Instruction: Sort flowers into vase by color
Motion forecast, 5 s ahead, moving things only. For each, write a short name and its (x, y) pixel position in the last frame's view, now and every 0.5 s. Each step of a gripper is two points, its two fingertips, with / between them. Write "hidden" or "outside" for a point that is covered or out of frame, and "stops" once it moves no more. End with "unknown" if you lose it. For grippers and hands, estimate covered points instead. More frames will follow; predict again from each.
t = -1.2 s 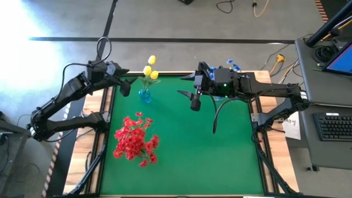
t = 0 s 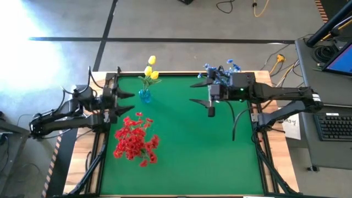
robot's left gripper: (134, 95)/(134, 105) (135, 112)/(130, 124) (125, 109)/(120, 122) (132, 113)/(129, 125) (134, 115)/(131, 125) (134, 115)/(133, 121) (136, 118)/(136, 118) (138, 120)/(138, 120) (140, 120)/(140, 120) stops
robot's right gripper: (189, 99)/(189, 87) (202, 104)/(202, 93) (213, 105)/(214, 94) (217, 108)/(218, 98) (232, 107)/(232, 97) (234, 109)/(233, 99) (226, 113)/(226, 104) (224, 112)/(224, 103) stops

